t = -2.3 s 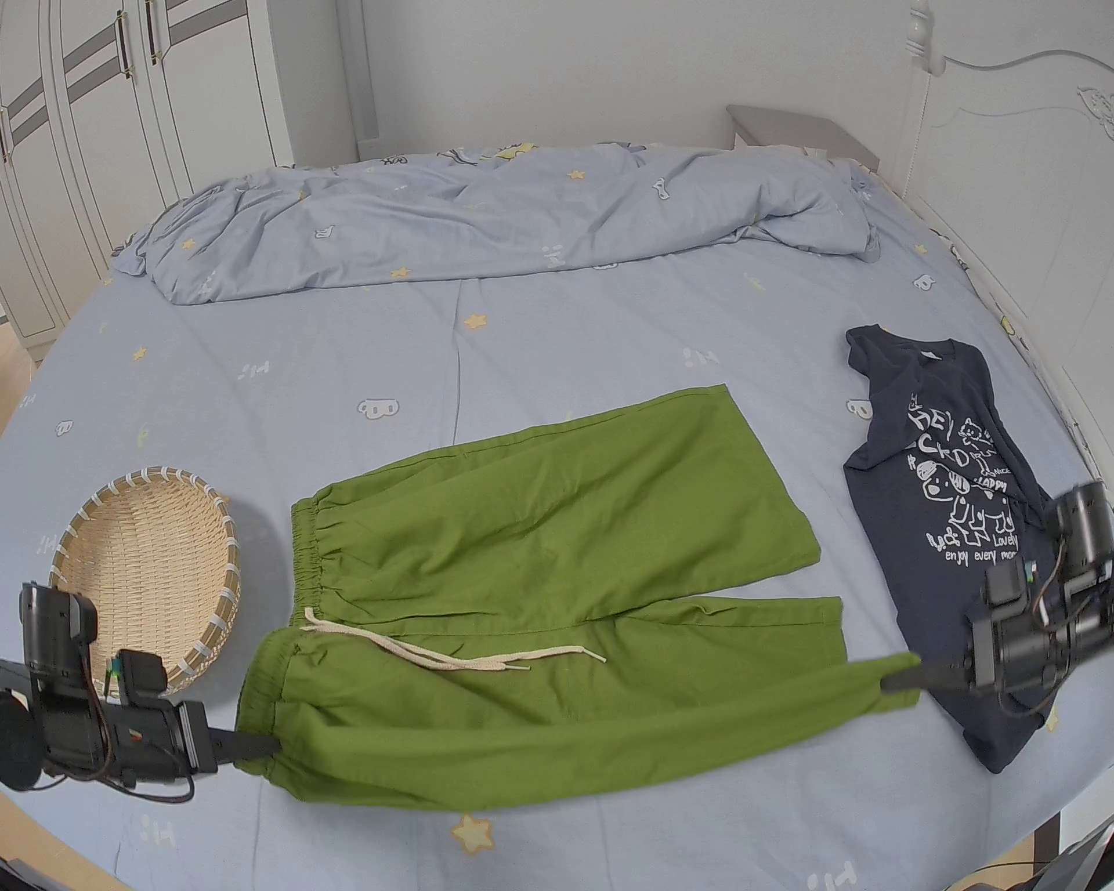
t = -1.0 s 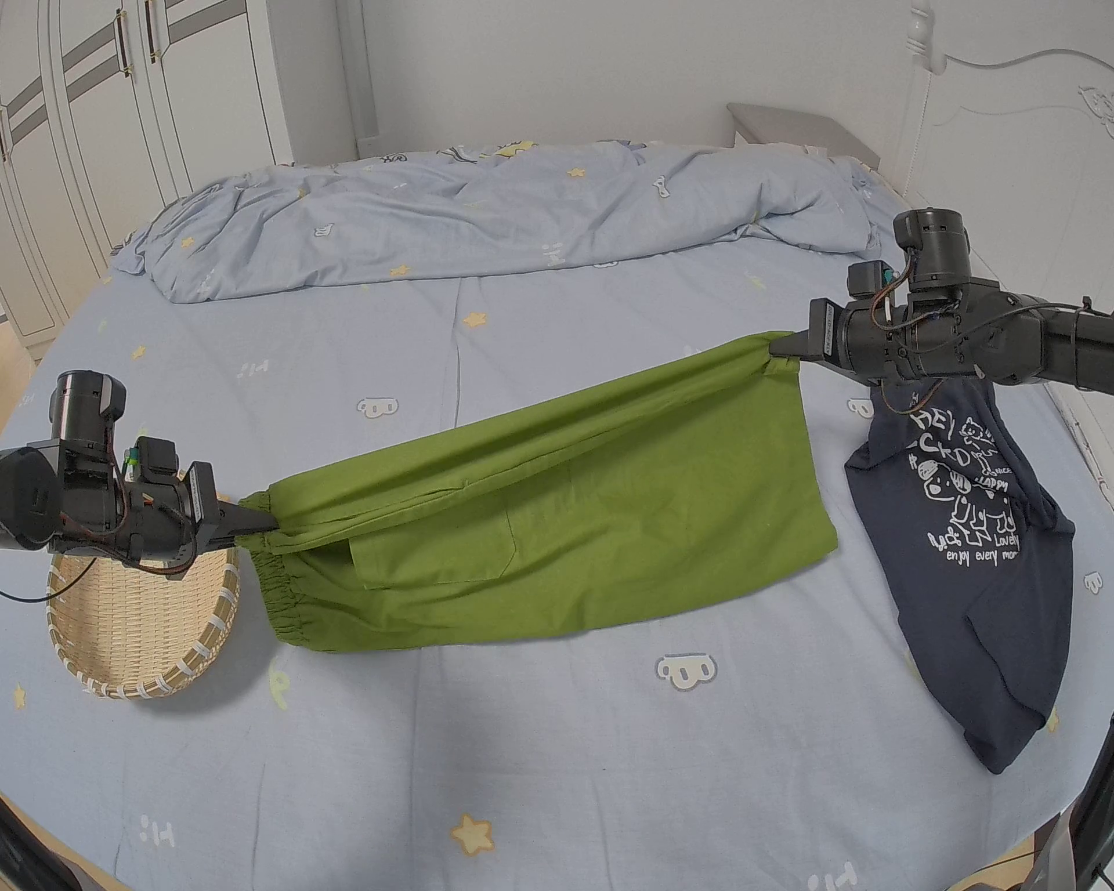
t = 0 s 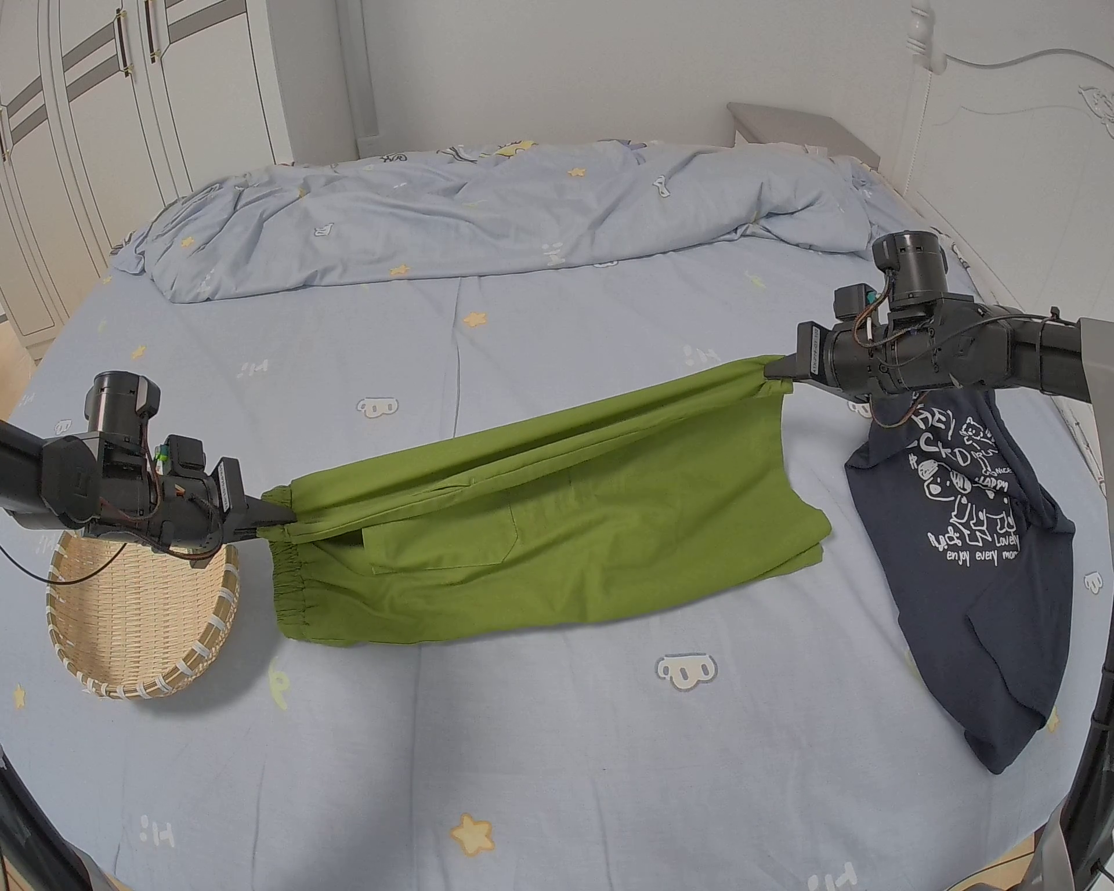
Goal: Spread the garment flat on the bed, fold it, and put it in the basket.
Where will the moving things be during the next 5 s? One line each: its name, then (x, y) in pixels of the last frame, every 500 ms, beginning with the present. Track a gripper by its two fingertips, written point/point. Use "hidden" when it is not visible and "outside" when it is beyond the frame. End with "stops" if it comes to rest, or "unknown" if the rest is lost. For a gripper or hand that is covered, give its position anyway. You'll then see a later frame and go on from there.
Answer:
robot's left gripper: (283, 521)/(288, 516) (285, 525)/(291, 520) (289, 540)/(333, 498) (308, 481)/(352, 423) (329, 450)/(374, 394) (322, 474)/(371, 415) (286, 534)/(347, 489) (283, 543)/(344, 505) (289, 548)/(349, 508) (303, 556)/(348, 507) (326, 535)/(333, 527)
robot's right gripper: (777, 371)/(781, 372) (771, 386)/(776, 387) (733, 401)/(792, 421) (745, 419)/(804, 449) (772, 418)/(829, 455) (780, 387)/(834, 427) (771, 408)/(823, 446) (770, 415)/(822, 453) (769, 419)/(821, 457) (790, 396)/(827, 447) (798, 395)/(833, 446)

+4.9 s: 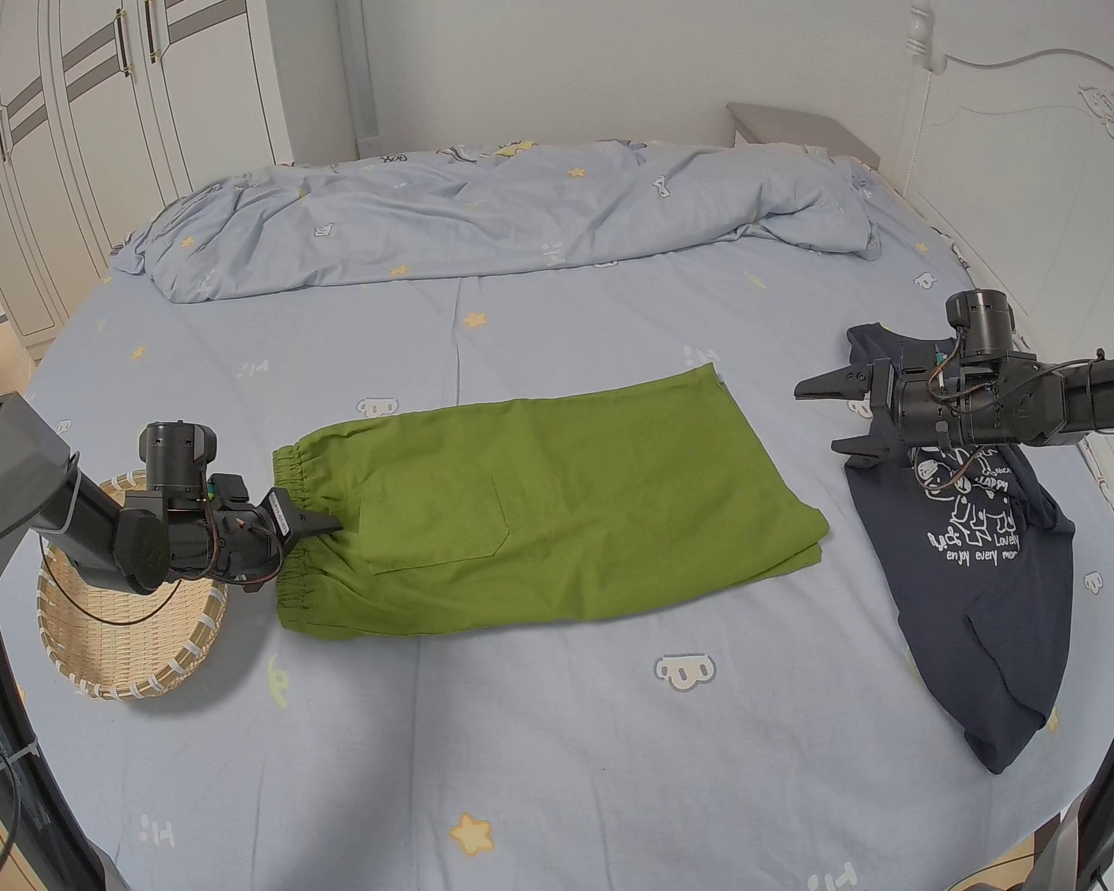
green shorts: (541, 508) (538, 506) (536, 506) (536, 506) (536, 506) (541, 520) (552, 585) (530, 638) (508, 691) (486, 745) (507, 734)
robot's left gripper: (318, 544)/(338, 522) (326, 517)/(333, 509) (328, 509)/(335, 502) (328, 509)/(335, 502) (327, 509)/(334, 502) (324, 532)/(331, 524) (305, 567)/(313, 560) (286, 705)/(295, 701) (278, 725)/(288, 722) (212, 698)/(221, 698) (177, 661)/(187, 660)
robot's right gripper: (798, 393)/(834, 444) (783, 441)/(822, 483) (767, 488)/(810, 525) (762, 499)/(796, 530) (781, 513)/(785, 517) (798, 523)/(802, 527) (852, 592)/(856, 596) (885, 741)/(888, 743) (863, 762)/(900, 774) (875, 623)/(908, 656) (881, 612)/(912, 646)

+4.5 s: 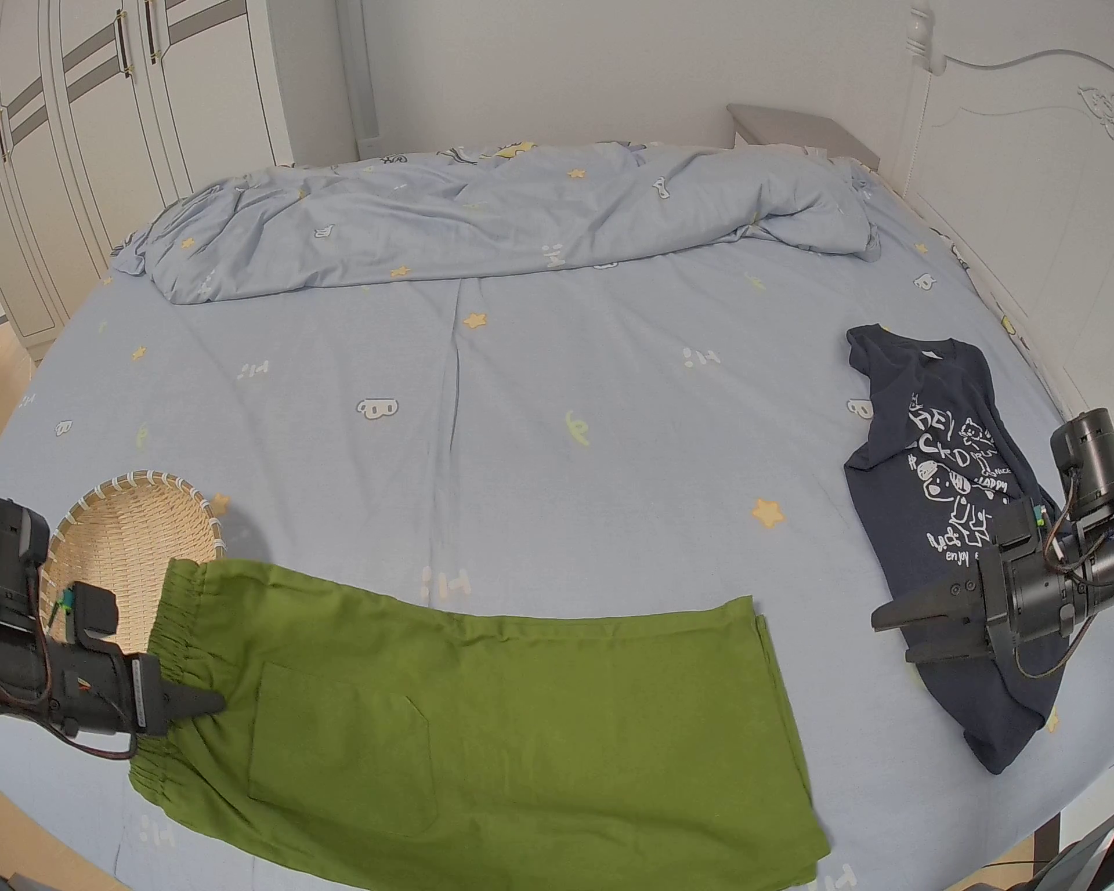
green shorts: (486, 745) (507, 734) (528, 722) (551, 717) (581, 737) (599, 750) stops
robot's left gripper: (212, 698)/(221, 698) (177, 661)/(187, 660) (296, 597)/(313, 596) (489, 630)/(511, 629) (597, 648)/(619, 647) (619, 649)/(746, 631) (561, 648)/(690, 611) (398, 680)/(477, 653) (419, 733)/(492, 718) (444, 745)/(519, 726) (482, 754)/(557, 731)
robot's right gripper: (875, 623)/(908, 656) (881, 612)/(912, 646) (881, 613)/(913, 648) (881, 615)/(913, 649) (880, 617)/(913, 650) (879, 617)/(913, 651) (879, 613)/(912, 647) (877, 586)/(907, 621) (901, 581)/(925, 615) stops

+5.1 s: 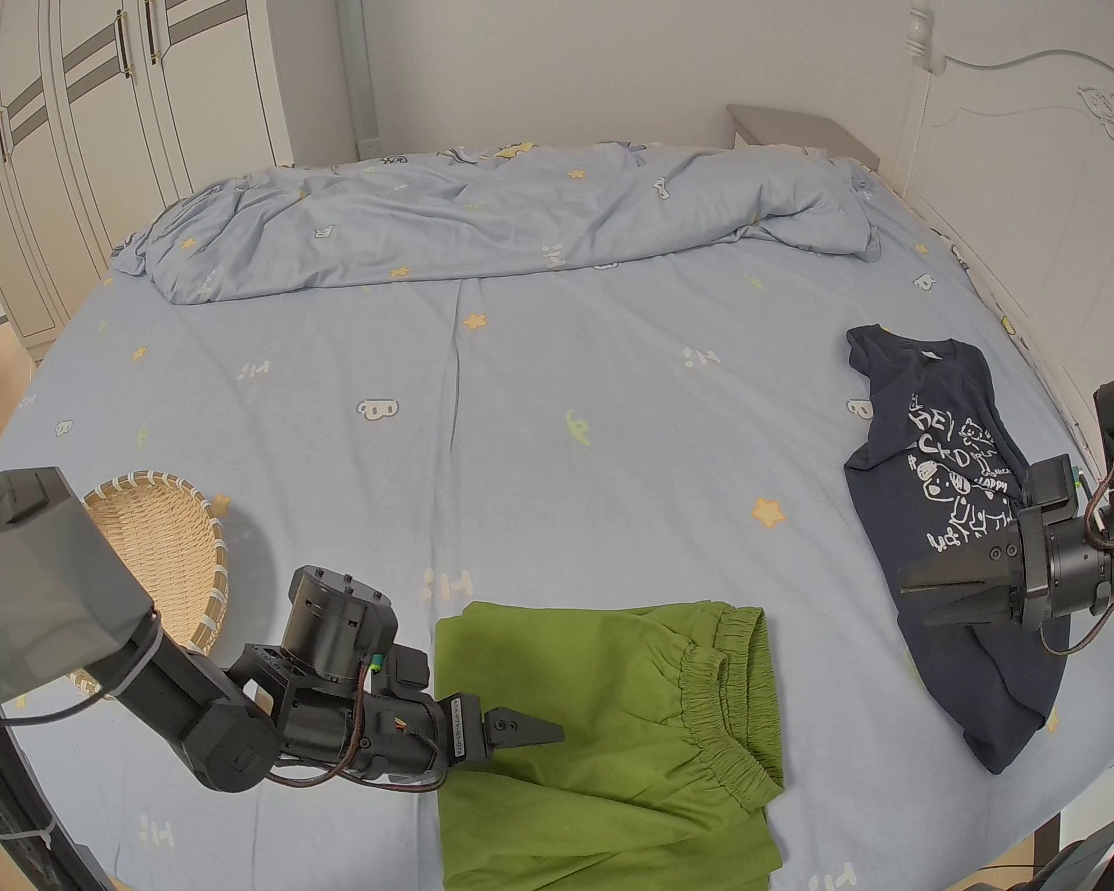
green shorts: (606, 754) (607, 754) (613, 752) (562, 734) (470, 738) (449, 739) (427, 739) (400, 703) (328, 564) (262, 526) (225, 559)
robot's left gripper: (485, 753)/(560, 730) (493, 756)/(568, 733) (518, 752)/(555, 740) (484, 719)/(491, 716) (396, 723)/(405, 721) (346, 672)/(355, 671) (381, 722)/(391, 723) (367, 699)/(377, 706) (275, 545)/(285, 551) (185, 445)/(193, 447) (146, 534)/(154, 534)

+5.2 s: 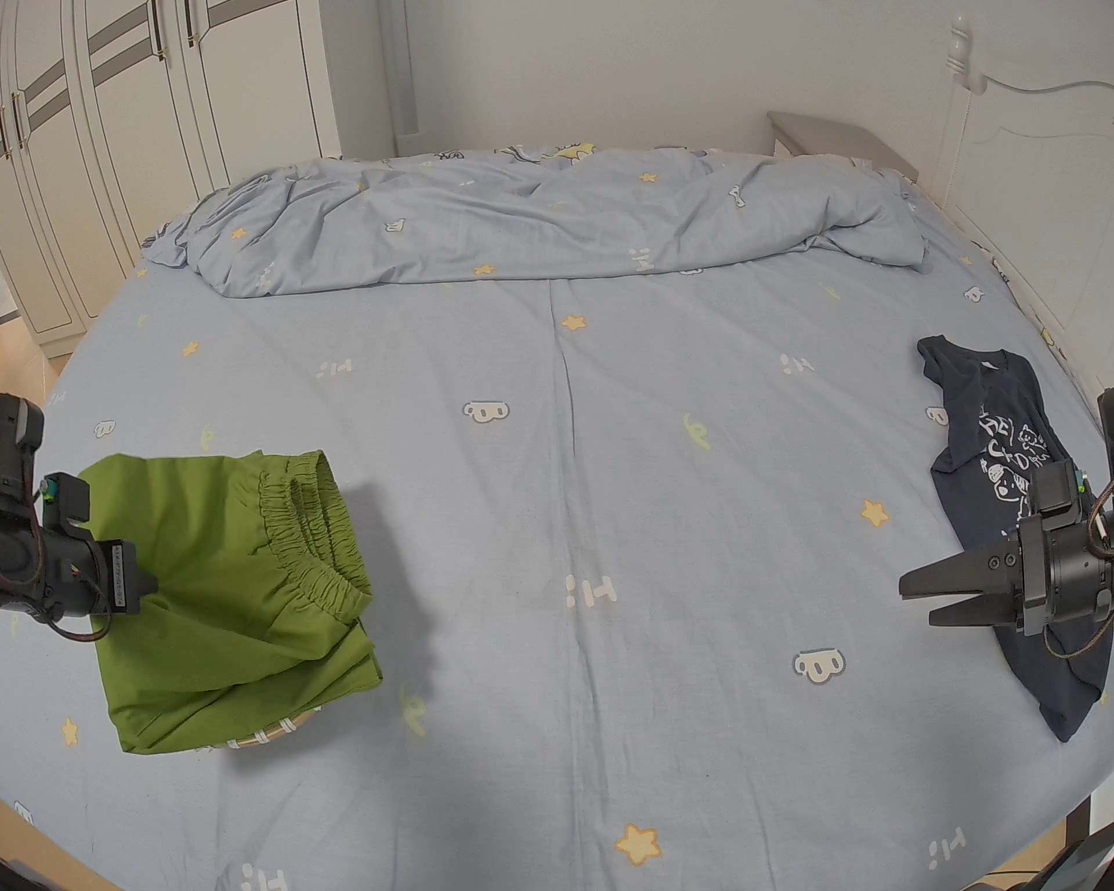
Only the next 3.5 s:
robot's left gripper: (148, 581)/(155, 581) (165, 630)/(172, 629) (148, 640)/(191, 638) (100, 590)/(171, 587) (52, 608)/(128, 624) (60, 762)/(141, 813) (46, 760)/(121, 800) (51, 748)/(130, 791)
robot's right gripper: (903, 589)/(932, 618) (902, 592)/(931, 619) (902, 591)/(931, 619) (905, 587)/(933, 615) (1021, 624)/(1023, 602) (1058, 790)/(1076, 711) (1001, 825)/(1050, 756) (1040, 736)/(1098, 700)

